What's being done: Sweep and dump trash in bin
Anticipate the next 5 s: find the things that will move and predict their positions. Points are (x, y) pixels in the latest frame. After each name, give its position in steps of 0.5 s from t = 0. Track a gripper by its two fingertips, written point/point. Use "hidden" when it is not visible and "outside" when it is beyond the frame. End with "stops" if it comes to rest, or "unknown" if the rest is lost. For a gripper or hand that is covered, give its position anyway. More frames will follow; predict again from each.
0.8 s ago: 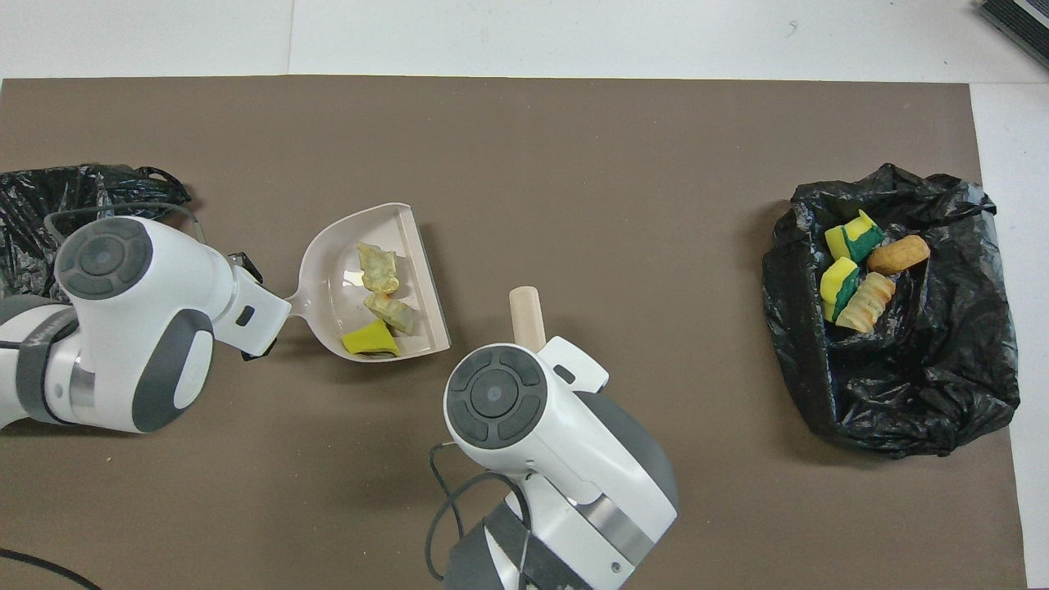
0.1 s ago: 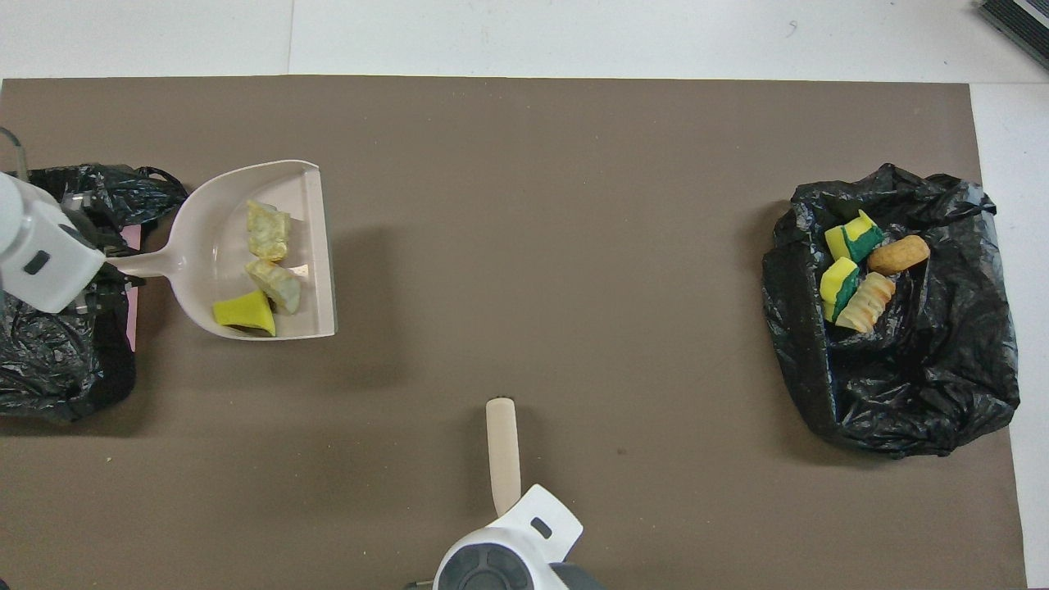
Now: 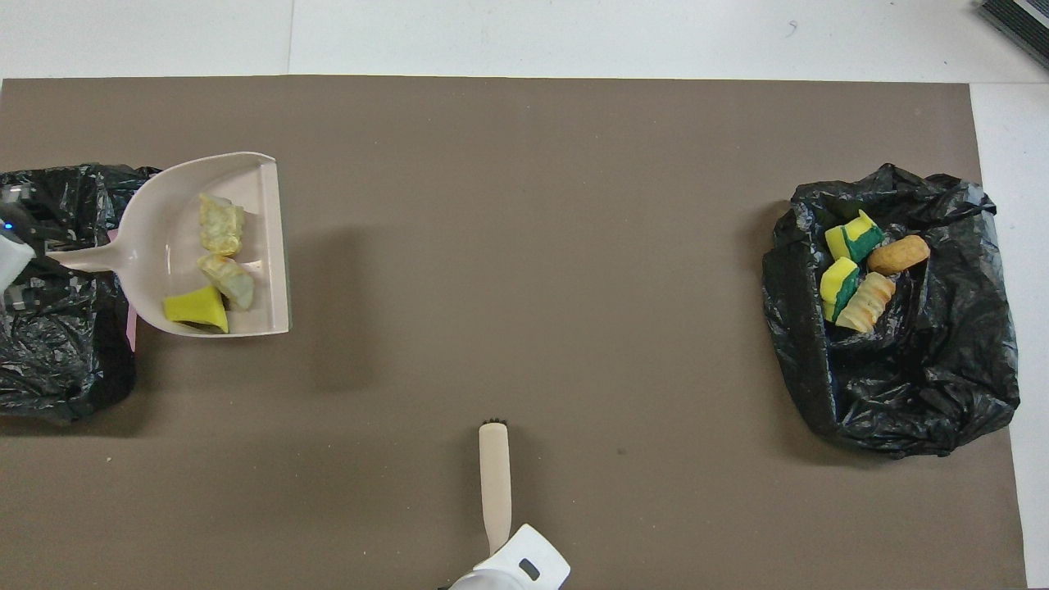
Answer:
beige dustpan: (200, 247) (89, 251) (6, 262) (3, 290) hidden hidden hidden (108, 251) (224, 236) (340, 243) (424, 251)
ridged pastry piece: (221, 223) (96, 231) (4, 243) (11, 263) (69, 272) (69, 272) hidden hidden hidden hidden (69, 272)
pale oval pastry piece: (228, 279) (104, 288) (10, 300) (9, 316) (35, 312) (38, 315) hidden hidden (38, 315) hidden hidden
yellow sponge piece: (197, 308) (84, 322) (0, 333) hidden (3, 336) hidden hidden hidden hidden hidden hidden
robot's left gripper: (77, 273)/(76, 250) outside outside outside outside outside outside outside (159, 326)/(137, 312) (301, 344)/(277, 337) (407, 339)/(384, 334)
robot's right gripper: (512, 583)/(493, 584) outside outside (532, 588)/outside (563, 498)/(496, 490) (640, 421)/(565, 415) (726, 354)/(644, 341) (860, 314)/(768, 298) (924, 293)/(828, 278) (931, 293)/(835, 277) (947, 288)/(851, 278)

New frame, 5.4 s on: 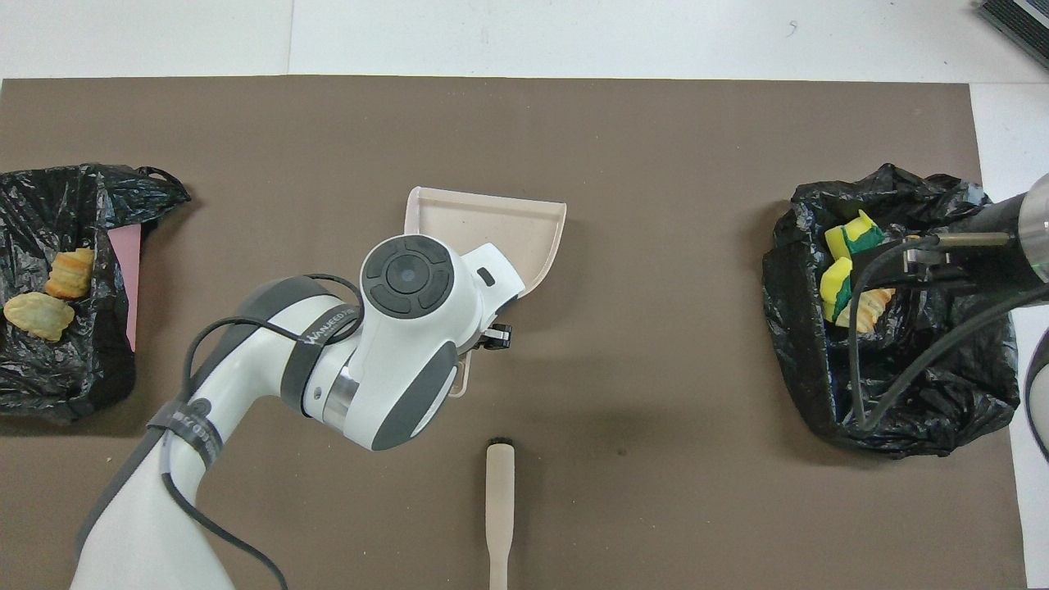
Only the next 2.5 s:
beige dustpan: (482, 261) (500, 276) stops
robot's left gripper: (474, 338)/(453, 336) (501, 355)/(470, 351) (459, 310)/(393, 312) (361, 270)/(289, 276) (245, 255)/(170, 257) (143, 253)/(65, 255)

